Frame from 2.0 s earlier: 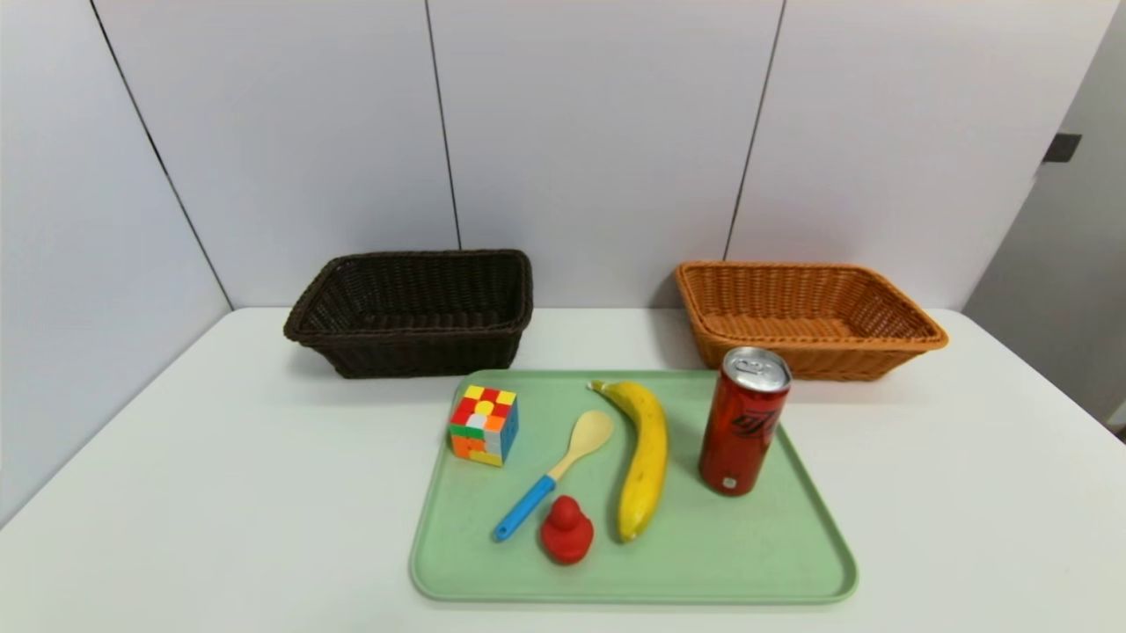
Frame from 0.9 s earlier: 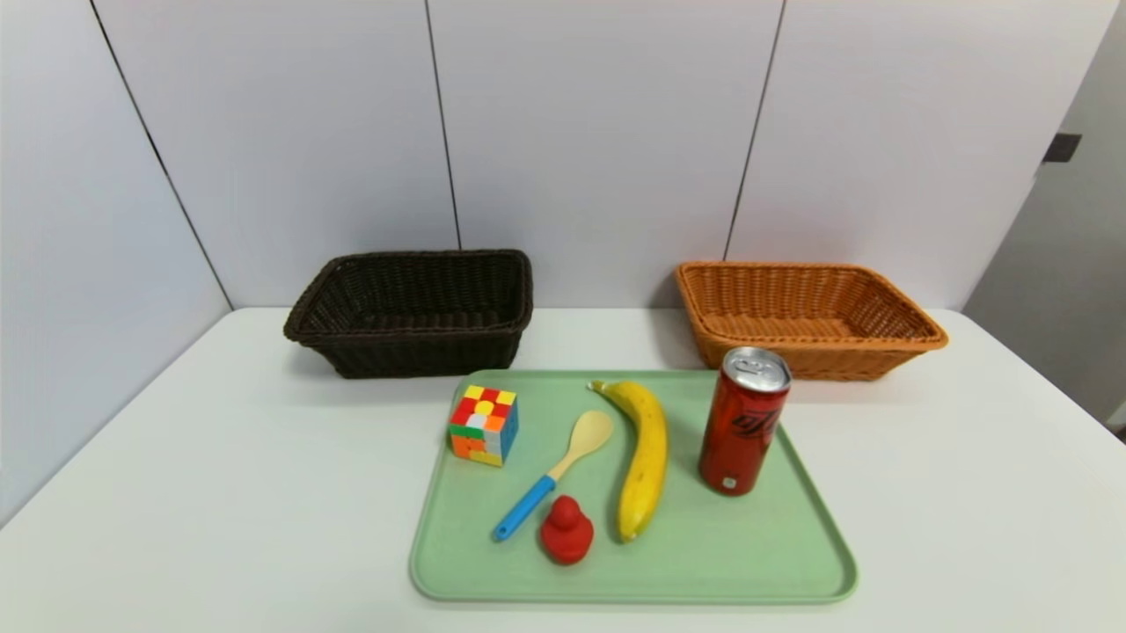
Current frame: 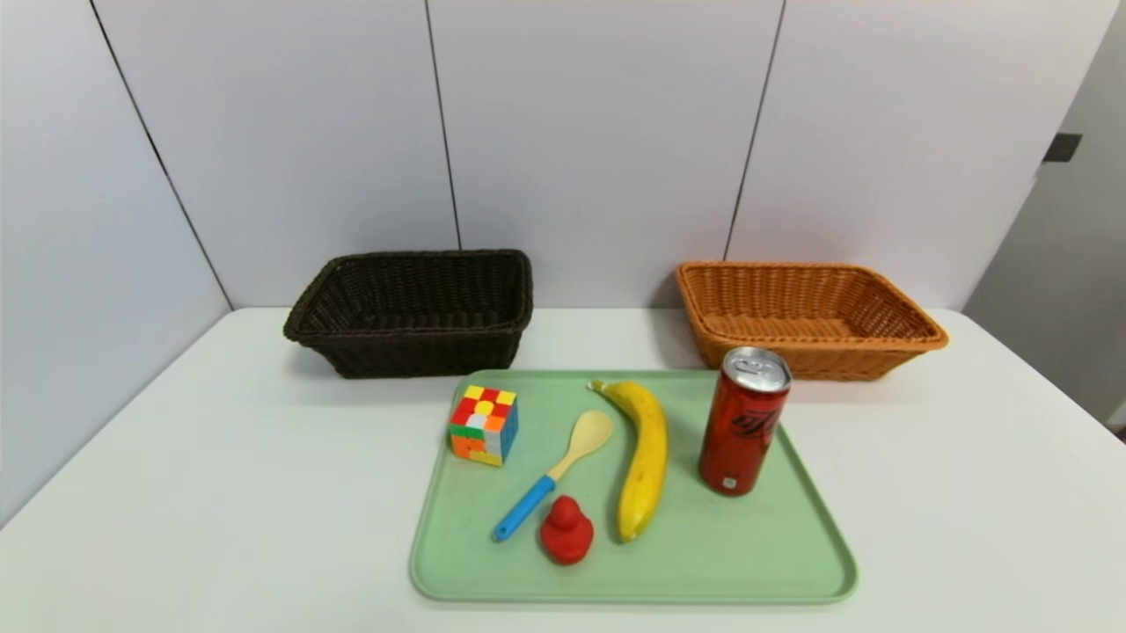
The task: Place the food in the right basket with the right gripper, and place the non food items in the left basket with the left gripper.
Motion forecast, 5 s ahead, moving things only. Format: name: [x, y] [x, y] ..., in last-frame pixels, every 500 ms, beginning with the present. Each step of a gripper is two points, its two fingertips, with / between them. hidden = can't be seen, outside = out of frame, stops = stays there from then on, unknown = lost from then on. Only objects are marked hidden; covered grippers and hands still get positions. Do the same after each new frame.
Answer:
red soda can: [744, 422] [744, 422] [744, 422] [744, 422] [744, 422] [744, 422] [744, 422] [744, 422] [744, 419] [757, 377] [795, 263]
robot's left gripper: outside outside [56, 470]/[168, 498] [197, 433]/[288, 456] [263, 429]/[346, 454] [274, 432]/[354, 456] [279, 433]/[361, 459] [284, 432]/[365, 459] [284, 433]/[365, 460] [288, 425]/[370, 451] [288, 419]/[371, 446]
robot's right gripper: outside outside [1092, 422]/outside [880, 468]/[950, 423] [792, 476]/[861, 432] [740, 454]/[808, 417] [703, 434]/[769, 401] [684, 417]/[750, 387] [696, 406]/[741, 387] [704, 382]/[741, 368] [729, 215]/[772, 209]

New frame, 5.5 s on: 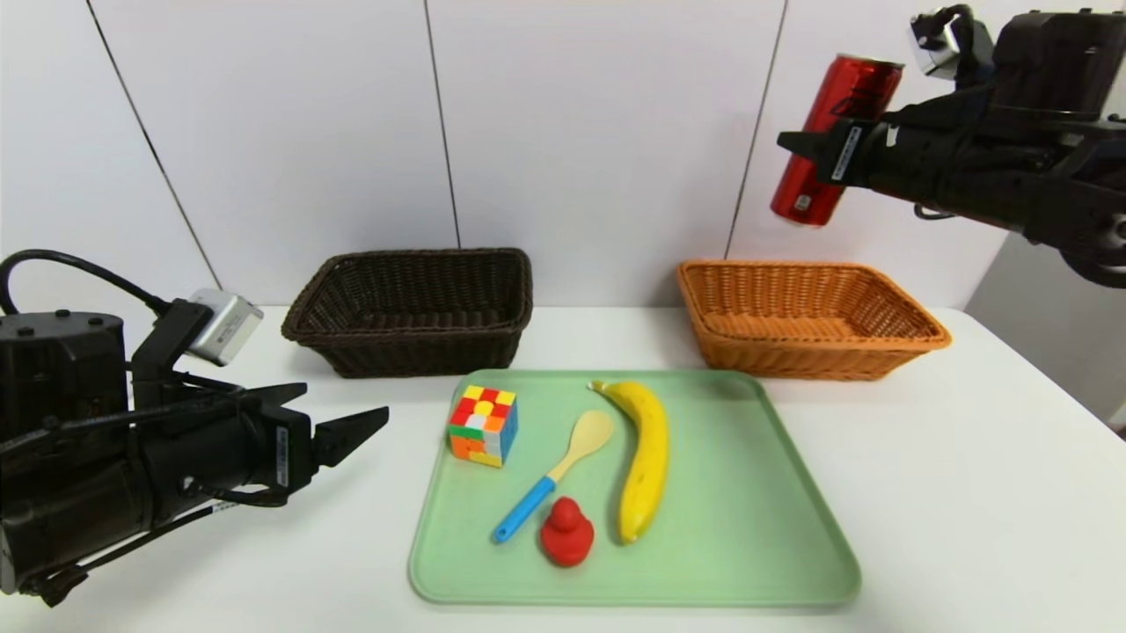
red soda can: [836, 141] [807, 199] [778, 243] [763, 265] [762, 281] [764, 282] [765, 283] [765, 283] [765, 283] [765, 283] hidden
robot's left gripper: [296, 394]/[379, 413] [314, 376]/[395, 393] [323, 379]/[403, 396] [323, 379]/[404, 396] [325, 380]/[405, 397] [323, 379]/[404, 396] [320, 367]/[404, 382] [324, 367]/[414, 375] [316, 361]/[408, 369] [323, 359]/[413, 368] [325, 368]/[414, 378]
robot's right gripper: [794, 122]/[836, 125] [782, 183]/[819, 186] [757, 227]/[791, 228] [741, 251]/[773, 251] [731, 259]/[773, 258] [728, 251]/[782, 250] [784, 140]/[859, 140] [787, 123]/[878, 157] [672, 313]/[766, 364] [649, 403]/[745, 432] [628, 426]/[720, 442]

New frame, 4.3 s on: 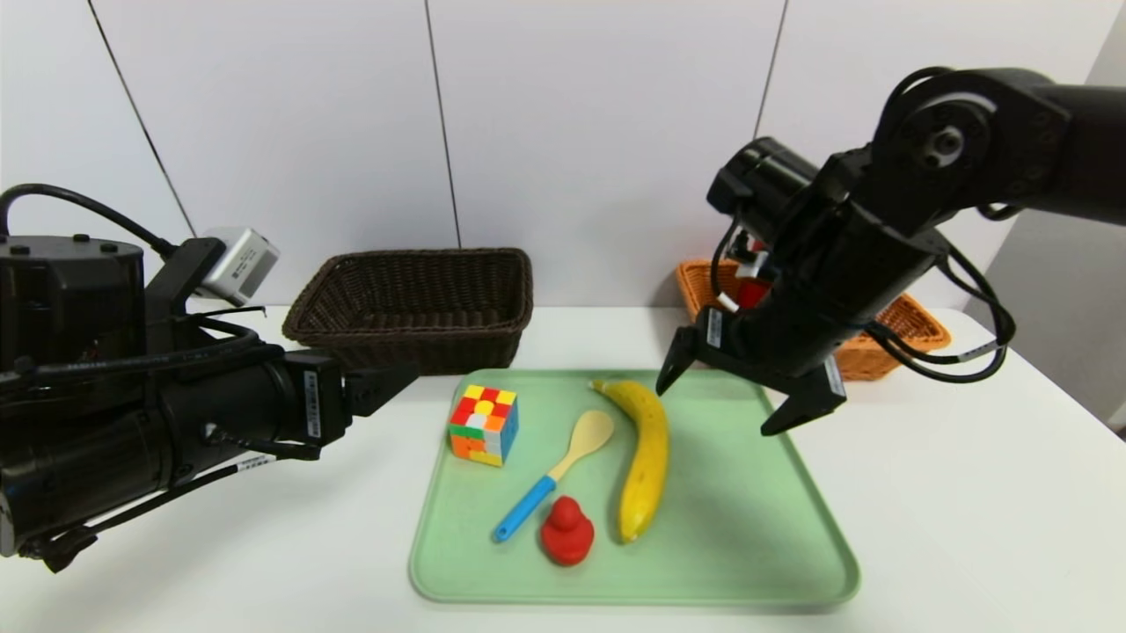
yellow banana: [642, 454] [642, 454] [642, 454] [642, 454] [648, 458] [662, 456] [678, 420] [766, 260] [873, 150] [925, 182] [887, 222]
robot's left gripper: [319, 357]/[410, 365] [325, 365]/[414, 374] [324, 372]/[414, 381] [326, 378]/[415, 389] [325, 376]/[415, 387] [325, 374]/[415, 385] [328, 371]/[418, 382] [330, 362]/[420, 372] [332, 366]/[422, 377] [343, 365]/[432, 376] [346, 367]/[435, 377]
robot's right gripper: [659, 382]/[756, 418] [629, 423]/[722, 444] [625, 434]/[714, 446] [620, 436]/[708, 445] [631, 438]/[695, 444] [654, 439]/[675, 441] [668, 408]/[690, 410] [715, 224]/[737, 230] [903, 132]/[916, 151] [911, 201]/[919, 220] [868, 247]/[875, 265]

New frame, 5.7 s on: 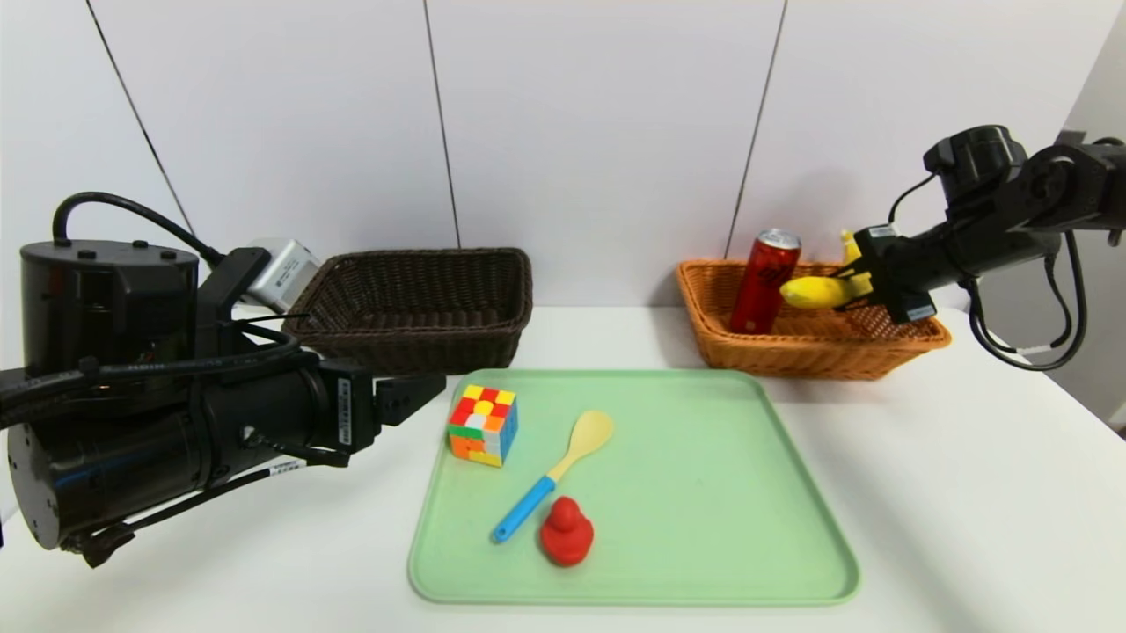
yellow banana: [832, 281] [824, 296] [816, 310] stops
robot's left gripper: [348, 366]/[437, 376] [349, 367]/[437, 377] [350, 367]/[438, 377] [352, 365]/[440, 375] [351, 344]/[440, 352] [342, 353]/[434, 363] [347, 386]/[443, 409] [386, 415]/[480, 435] [424, 415]/[512, 432] [441, 420]/[526, 438] [454, 411]/[536, 429]
robot's right gripper: [829, 278]/[836, 295] [813, 285]/[820, 302] [802, 286]/[812, 310] [800, 268]/[820, 319] [853, 158]/[888, 237] [887, 122]/[993, 154] [843, 270]/[939, 251] [852, 316]/[959, 298] [877, 322]/[988, 305] [872, 320]/[982, 305] [869, 323]/[977, 308]

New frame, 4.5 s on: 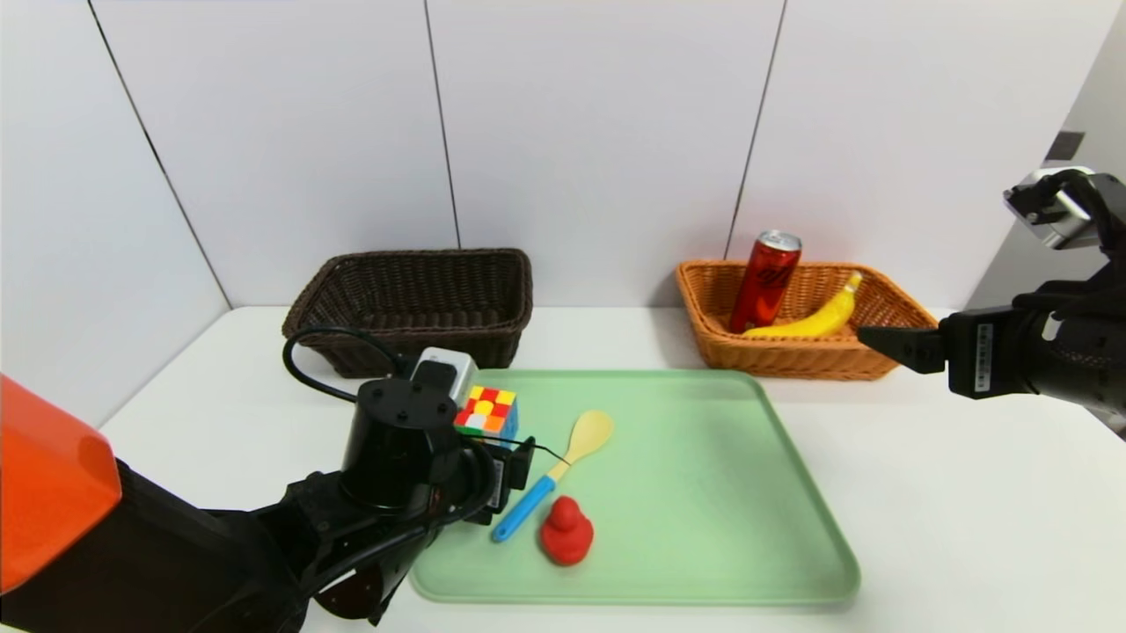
Rubik's cube: [484, 426] [484, 426] [484, 426] [484, 426] [489, 424] [460, 376] [418, 312] [376, 247] [372, 268] [378, 286] [384, 309]
robot's left gripper: [442, 421]/[526, 438] [454, 411]/[536, 429] [452, 410]/[532, 427] [456, 403]/[536, 419] [474, 404]/[519, 413] [484, 369]/[532, 379] [446, 220]/[504, 223] [346, 221]/[392, 219] [352, 252]/[393, 253] [361, 274]/[398, 275] [367, 283]/[410, 285]
robot's right gripper: [871, 320]/[981, 305] [868, 323]/[977, 308] [867, 328]/[975, 313] [866, 332]/[973, 316] [865, 332]/[973, 316] [866, 332]/[973, 316] [858, 329]/[964, 315] [848, 330]/[952, 320] [846, 332]/[949, 321] [839, 328]/[942, 318] [838, 321]/[940, 311]

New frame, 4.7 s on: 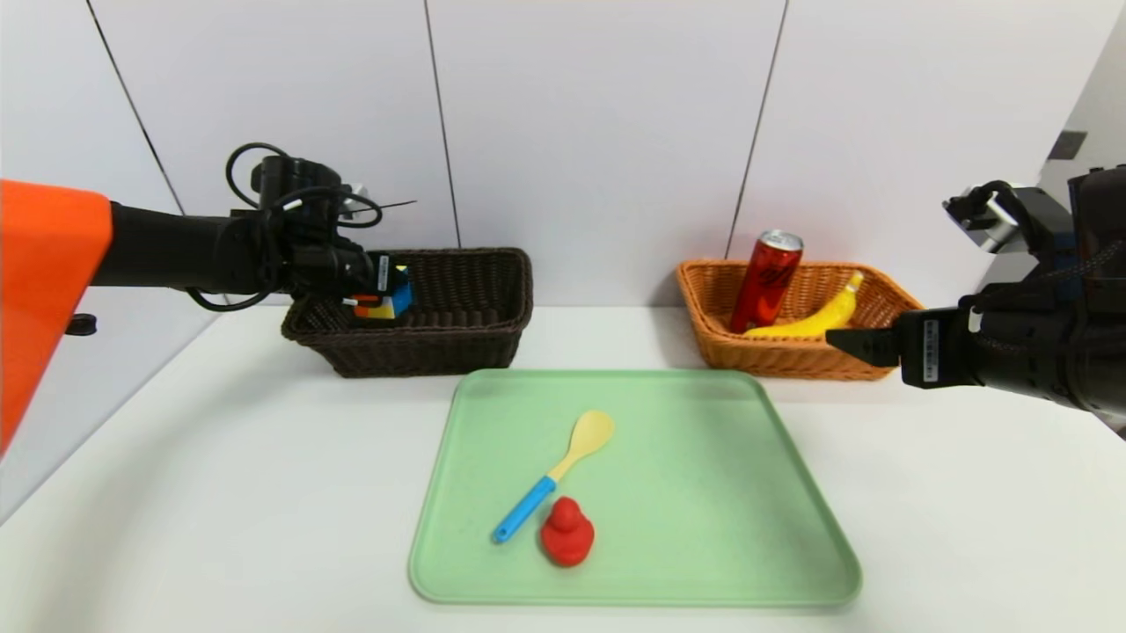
Rubik's cube: [382, 292] [387, 325] hidden hidden hidden [387, 327] [387, 327] [387, 327] hidden hidden hidden
robot's left gripper: [367, 278]/[403, 279] [364, 285]/[414, 287] [354, 213]/[422, 216] [420, 316]/[531, 314] [449, 383]/[543, 440] [513, 388]/[598, 439] [531, 446]/[633, 473] [519, 480]/[626, 518] [535, 500]/[645, 547] [541, 511]/[646, 557] [542, 508]/[644, 555]
robot's right gripper: [839, 324]/[941, 314] [837, 321]/[940, 312] [839, 325]/[942, 316] [842, 332]/[946, 325] [848, 338]/[953, 331] [851, 339]/[957, 332] [845, 350]/[949, 342] [846, 355]/[950, 347] [860, 363]/[967, 355] [869, 364]/[978, 356] [868, 372]/[976, 363]

